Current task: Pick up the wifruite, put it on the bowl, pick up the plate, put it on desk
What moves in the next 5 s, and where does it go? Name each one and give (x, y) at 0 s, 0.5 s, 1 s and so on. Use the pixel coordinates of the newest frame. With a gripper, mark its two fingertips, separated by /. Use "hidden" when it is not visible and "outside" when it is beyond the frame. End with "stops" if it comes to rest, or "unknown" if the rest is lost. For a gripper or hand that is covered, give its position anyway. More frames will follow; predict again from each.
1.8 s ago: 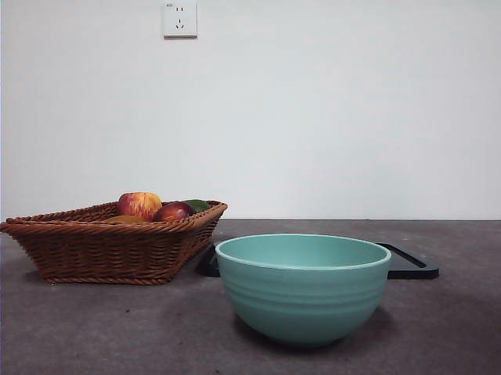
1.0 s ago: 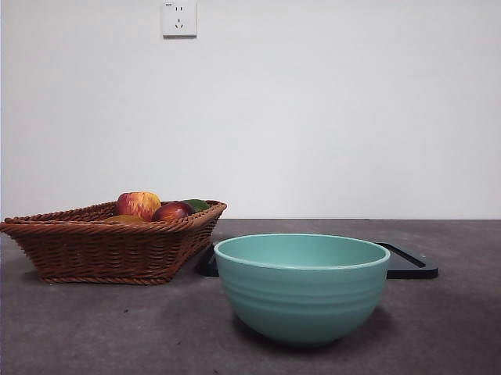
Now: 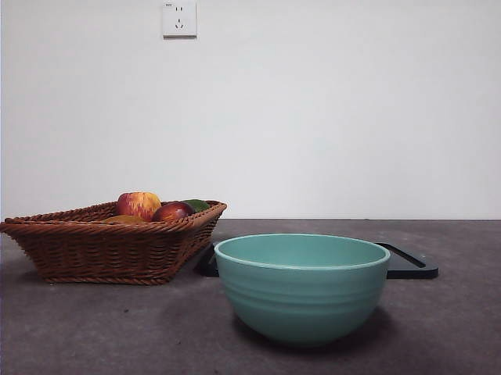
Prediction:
brown kiwifruit: (124, 233) (124, 233) (124, 233) (124, 233) (124, 233) (124, 233) (121, 216) (140, 141) (231, 204) (300, 259) (307, 282)
left gripper: outside outside outside outside (63, 100)/(119, 73) (88, 173)/(141, 163) (101, 198)/(146, 199) (118, 131)/(163, 134) (210, 193)/(259, 204) (279, 246)/(332, 261) (283, 234)/(337, 234)

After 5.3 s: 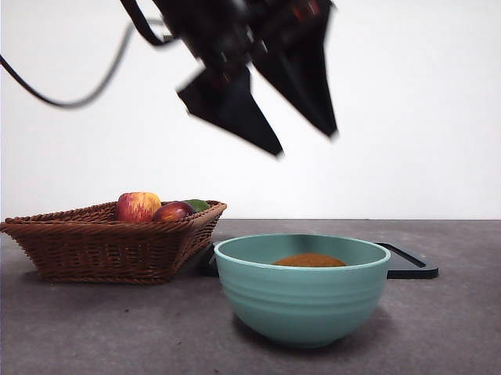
brown kiwifruit: (309, 283) (309, 283) (309, 283) (309, 283) (309, 283) (309, 283) (311, 283) (313, 282) hidden (306, 202) (311, 233)
teal bowl: (302, 288) (302, 288) (302, 288) (302, 288) (302, 288) (302, 288) (304, 288) (302, 274) (284, 196) (297, 203) (304, 233)
left gripper: (279, 154)/(333, 135) (148, 62)/(187, 25) (64, 67)/(86, 0) (58, 66)/(78, 0) stops
right gripper: outside outside outside (417, 15)/(458, 23) (381, 120)/(433, 158) (349, 223)/(394, 234) (348, 260)/(377, 260) (345, 247)/(361, 246) (324, 173)/(340, 173) (332, 184)/(344, 183) (337, 215)/(348, 214)

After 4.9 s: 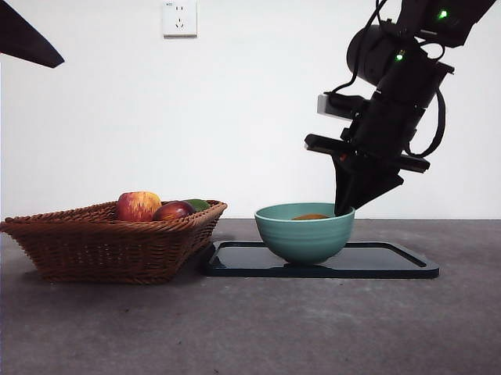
left gripper: (60, 64)/(81, 0) (60, 64)/(81, 0) (60, 64)/(81, 0) (60, 64)/(81, 0) (61, 64)/(81, 0) (61, 64)/(81, 0) (61, 64)/(81, 0) (61, 64)/(81, 0) (62, 63)/(83, 0) (78, 53)/(100, 0) (155, 62)/(188, 11)
right gripper: (337, 215)/(348, 213) (336, 219)/(348, 218) (331, 215)/(352, 218) (346, 130)/(368, 135) (379, 50)/(402, 59) (421, 6)/(443, 23) (457, 21)/(476, 55) (462, 23)/(480, 57) stops

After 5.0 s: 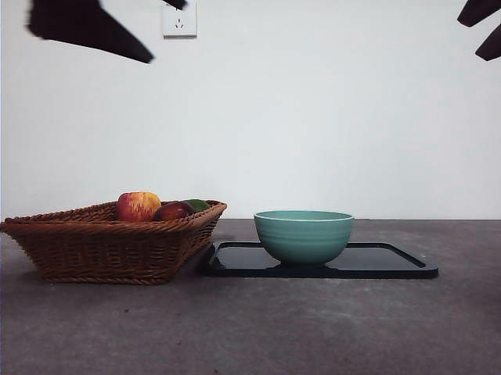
brown kiwifruit: hidden hidden hidden hidden (299, 226) (258, 37) hidden (99, 147) (117, 225) (124, 230) (124, 230)
left gripper: (151, 60)/(184, 7) (245, 116)/(278, 93) (283, 195)/(315, 190) (285, 242)/(316, 241) (288, 228)/(326, 229) (243, 33)/(289, 24) outside (80, 143)/(133, 144) (97, 225)/(146, 227) (98, 197)/(151, 186) (92, 61)/(138, 14)
right gripper: (462, 23)/(480, 57) (471, 28)/(488, 63) outside outside outside outside outside outside outside outside outside

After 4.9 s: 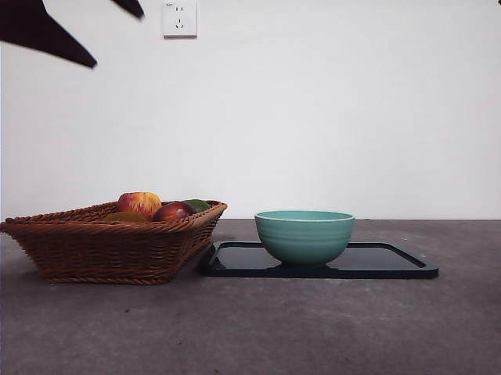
teal bowl: (304, 237) (304, 237) (304, 237) (304, 237) (304, 237) (304, 235) (307, 208) (340, 64) (347, 143) (312, 261) (306, 284)
left gripper: (94, 66)/(142, 16) (76, 29)/(110, 0) (73, 31)/(106, 0) stops
right gripper: outside outside outside (365, 74)/(404, 92) (336, 162)/(371, 173) (324, 217)/(354, 225) (343, 191)/(353, 193) (383, 46)/(400, 53) (393, 111)/(421, 116) (353, 234)/(370, 233) (343, 246)/(366, 246)

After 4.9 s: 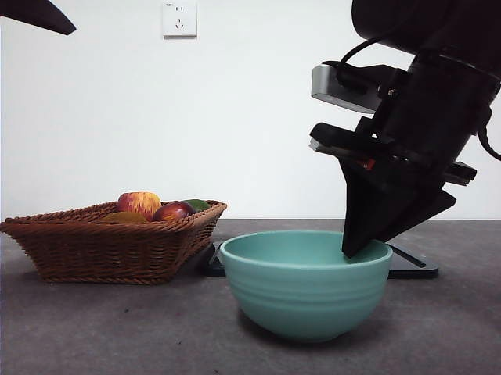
right gripper: (348, 255)/(364, 253) (338, 199)/(375, 207) (364, 66)/(397, 94) (384, 20)/(411, 63) (396, 12)/(411, 38) (398, 20)/(406, 30) stops

